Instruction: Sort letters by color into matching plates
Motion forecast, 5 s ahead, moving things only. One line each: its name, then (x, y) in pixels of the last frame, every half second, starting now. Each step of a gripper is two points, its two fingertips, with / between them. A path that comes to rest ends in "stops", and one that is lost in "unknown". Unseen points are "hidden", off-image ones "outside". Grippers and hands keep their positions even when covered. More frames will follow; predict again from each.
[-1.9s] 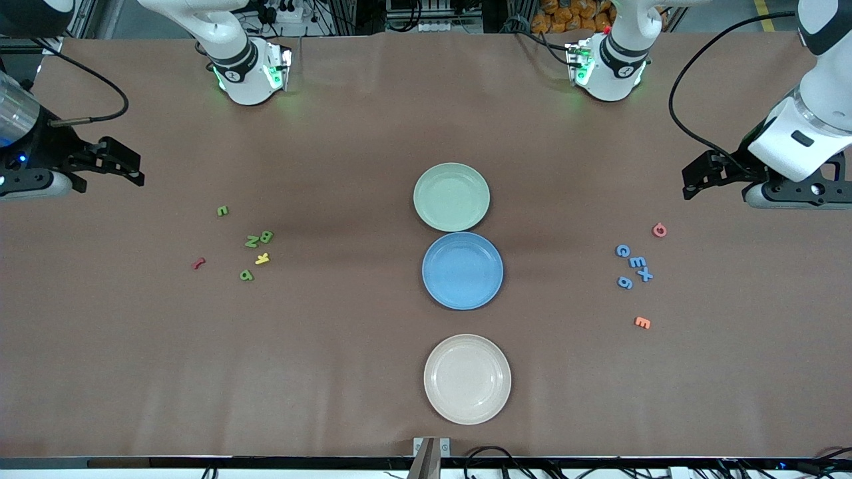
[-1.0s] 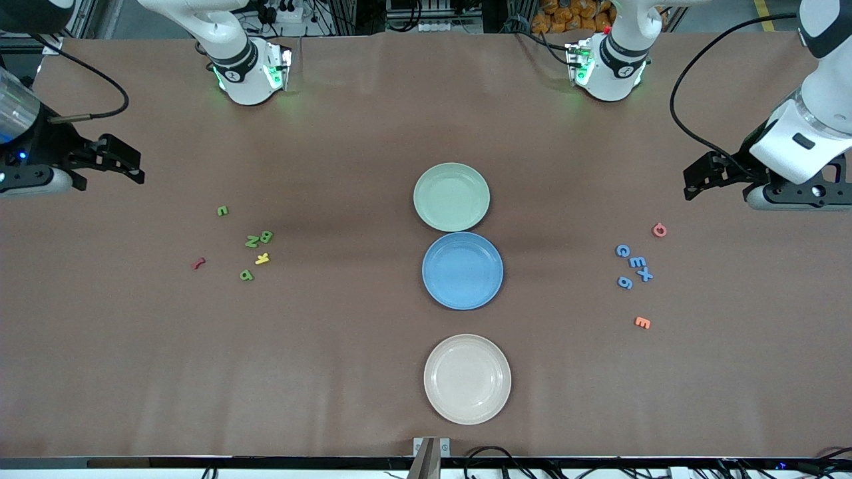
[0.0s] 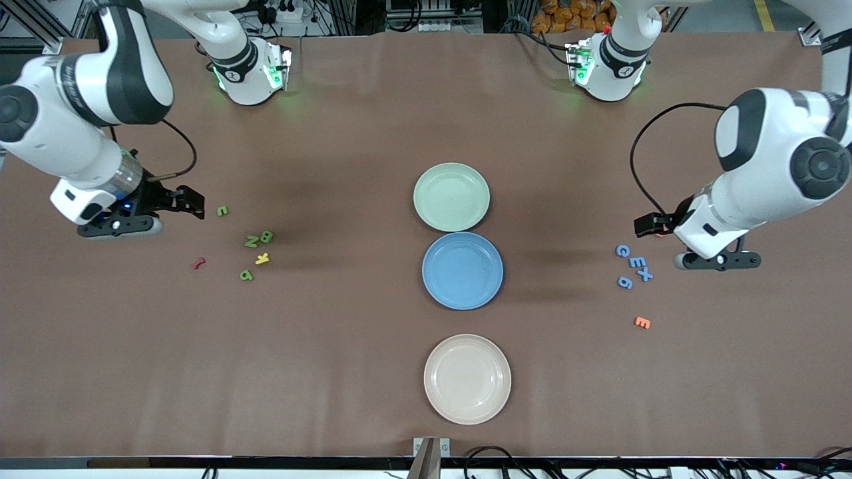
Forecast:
blue letter E: (636, 262) (636, 262) (636, 262) (636, 262) (636, 262) (636, 262) (636, 262) (636, 262) (636, 262) (635, 264) (608, 265)
robot's left gripper: (639, 234)/(682, 233) (638, 240)/(676, 236) (630, 253)/(667, 246) (623, 267)/(657, 258) (628, 271)/(660, 260) (627, 269)/(658, 258) (625, 267)/(655, 256) (628, 266)/(650, 258) (633, 264)/(647, 259) (633, 269)/(646, 264) (605, 272)/(618, 265)
robot's right gripper: (159, 220)/(201, 215) (185, 218)/(223, 214) (197, 210)/(233, 205) (201, 212)/(235, 206) (207, 216)/(235, 209) (205, 217)/(228, 211) (211, 216)/(229, 211) (214, 214)/(230, 210) (218, 214)/(227, 212) (217, 217)/(226, 215) (228, 222)/(237, 220)

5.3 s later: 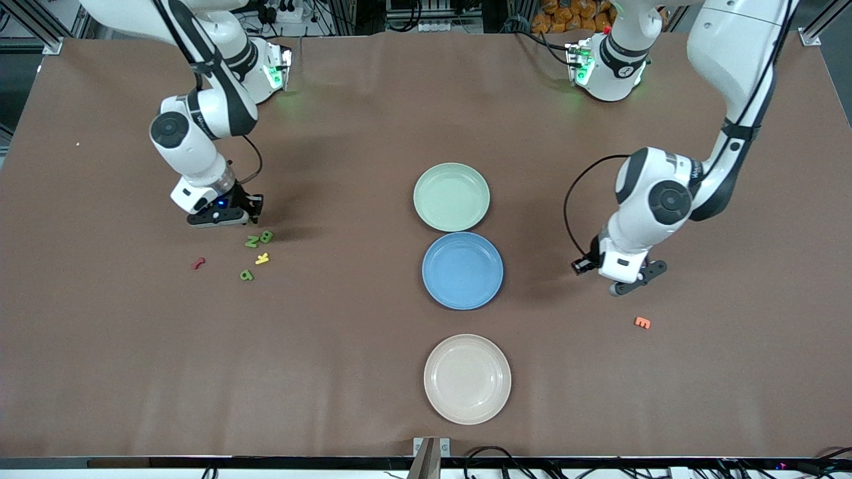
green letter u: (250, 213) (291, 206) (331, 200) (367, 191) (404, 177) (432, 177) (445, 185) (447, 196) stops
blue letter E: (584, 266) (544, 268) (504, 270) (478, 271) stops
robot's left gripper: (579, 272)/(592, 265) (526, 276)/(539, 270) (480, 273)/(493, 266) (475, 269)/(506, 254) (527, 288)/(554, 267) (565, 297)/(585, 268) (608, 302)/(624, 273) (615, 301)/(627, 273) (619, 299)/(630, 270) (624, 296)/(636, 266) (618, 305)/(630, 275)
robot's right gripper: (243, 222)/(253, 221) (280, 218)/(289, 217) (322, 211)/(331, 211) (359, 200)/(368, 201) (391, 184)/(400, 186) (424, 176)/(433, 179) (437, 186)/(445, 189) (427, 185)/(454, 196) (407, 193)/(438, 206) (359, 212)/(389, 229) (301, 210)/(334, 223)

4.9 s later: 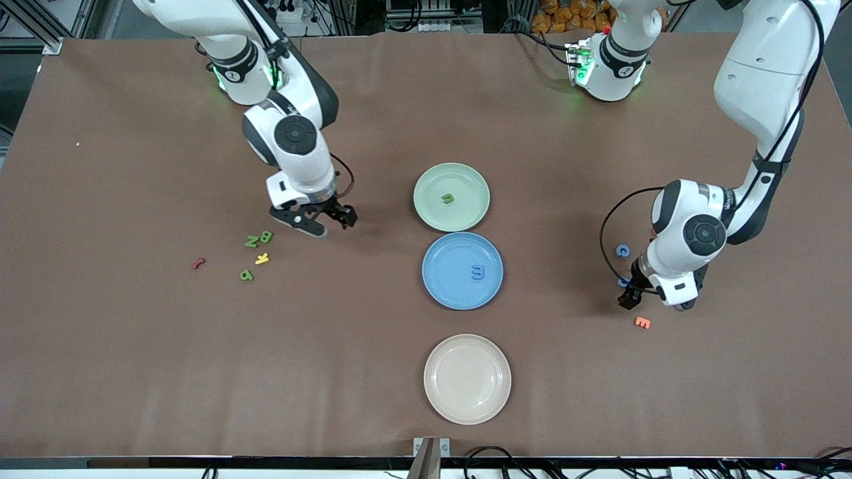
blue lowercase letter g: (624, 282) (624, 282) (624, 282) (623, 286) (623, 286) (621, 290) (616, 291) (600, 291) (566, 287) (519, 276) (476, 263)
robot's left gripper: (622, 302)/(634, 272) (614, 308)/(626, 278) (614, 307)/(626, 278) (619, 298)/(625, 286) (620, 297)/(624, 287) (619, 298)/(624, 287) (616, 299)/(620, 291) (601, 300)/(605, 292) (563, 293)/(568, 285) (516, 284)/(522, 276) (478, 271)/(484, 263)
robot's right gripper: (311, 212)/(343, 226) (274, 208)/(306, 219) (250, 219)/(279, 231) (253, 224)/(278, 233) (255, 226)/(278, 234) (257, 228)/(278, 235) (256, 228)/(275, 236) (258, 230)/(276, 237) (259, 231)/(275, 237) stops

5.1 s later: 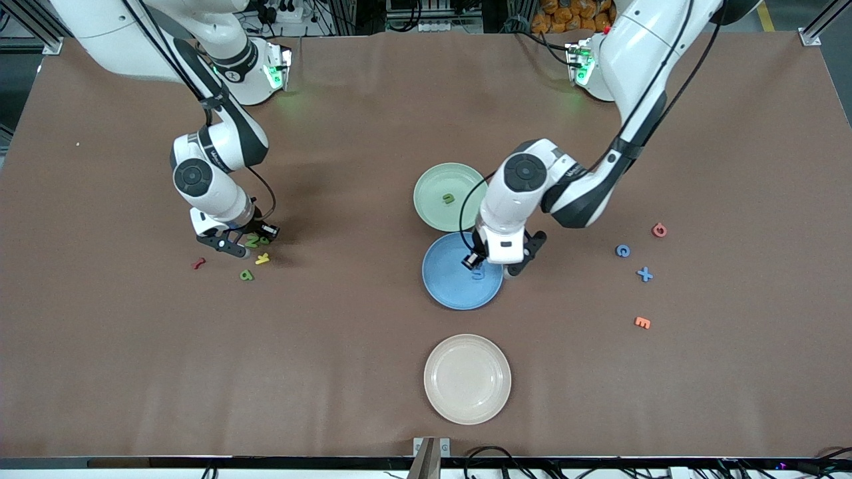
green letter B: (264, 238) (300, 231) (336, 224) (379, 217) (425, 205) (446, 197) (451, 199) stops
blue lowercase letter g: (469, 261) (456, 264) (444, 267) (437, 269) stops
robot's left gripper: (472, 267)/(478, 259) (452, 260)/(470, 241) (503, 278)/(532, 258) (573, 292)/(600, 269) (611, 282)/(635, 259) (634, 275)/(658, 253) (646, 278)/(669, 255) (637, 279)/(659, 256) (636, 281)/(658, 259) stops
robot's right gripper: (262, 234)/(270, 237) (282, 235)/(290, 238) (322, 226)/(331, 229) (374, 211)/(383, 216) (426, 201)/(434, 206) (445, 186)/(454, 190) (440, 187)/(463, 200) (423, 199)/(446, 212) (374, 206)/(399, 217) (319, 215)/(347, 221) (265, 229)/(293, 233)

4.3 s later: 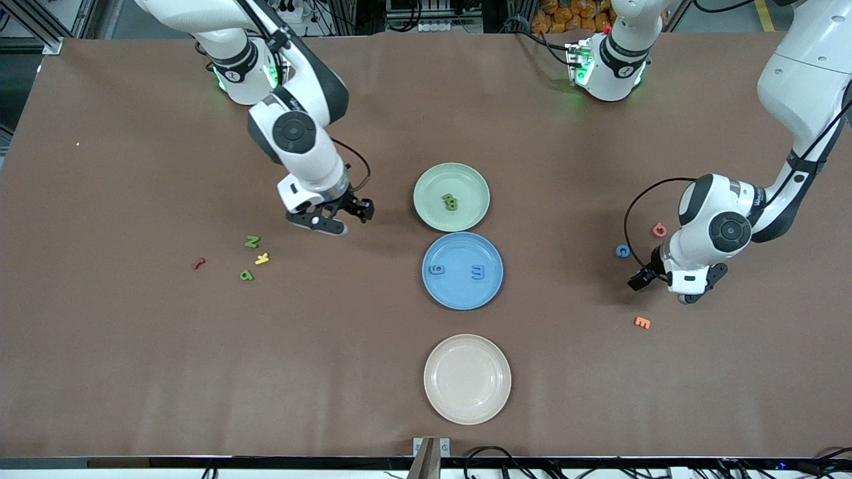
blue letter X: (644, 274) (644, 274) (644, 274) (644, 274) (643, 274) (641, 276) (638, 278) (623, 280) (589, 281) (537, 274) (482, 258)
robot's left gripper: (635, 282)/(658, 260) (638, 283)/(661, 261) (642, 290)/(663, 267) (637, 289)/(659, 266) (633, 289)/(655, 267) (638, 286)/(646, 277) (638, 286)/(646, 278) (624, 290)/(630, 282) (588, 291)/(594, 283) (534, 282)/(540, 275) (483, 265)/(490, 258)
robot's right gripper: (337, 212)/(364, 219) (281, 225)/(309, 229) (241, 233)/(268, 235) (228, 237)/(255, 238) (233, 239)/(255, 240) (239, 243)/(258, 244) (240, 244)/(258, 245) (242, 245)/(258, 246) (245, 244)/(260, 245) stops

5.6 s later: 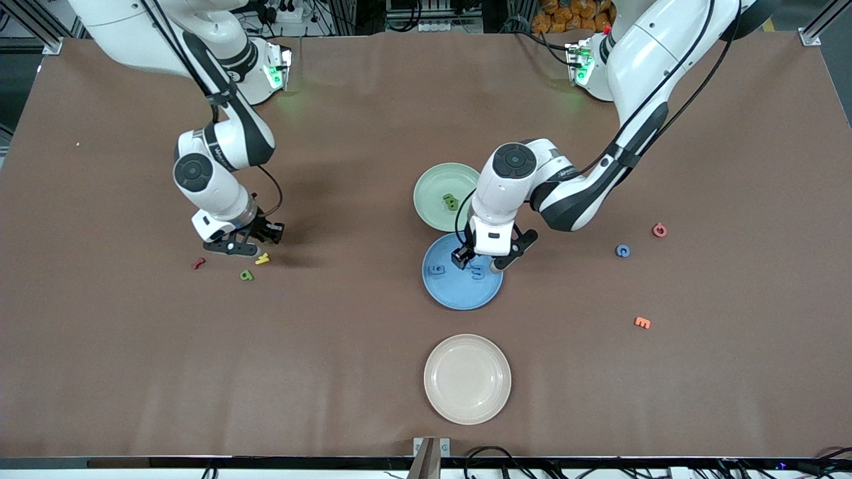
green letter N: hidden hidden hidden hidden (426, 186) (447, 190) (458, 194) (463, 200) stops
robot's left gripper: (461, 266)/(474, 254) (480, 280)/(507, 259) (533, 293)/(563, 272) (561, 287)/(592, 267) (585, 278)/(615, 260) (602, 268)/(636, 256) (612, 265)/(648, 259) (605, 266)/(642, 264) (615, 269)/(654, 266) (627, 254)/(668, 252) (647, 242)/(691, 238)
robot's right gripper: (263, 239)/(275, 241) (294, 232)/(306, 235) (333, 221)/(345, 224) (374, 207)/(385, 211) (419, 188)/(430, 192) (437, 193)/(448, 198) (446, 195)/(456, 200) (444, 190)/(466, 202) (435, 201)/(457, 214) (395, 208)/(419, 222) (325, 223)/(352, 234)

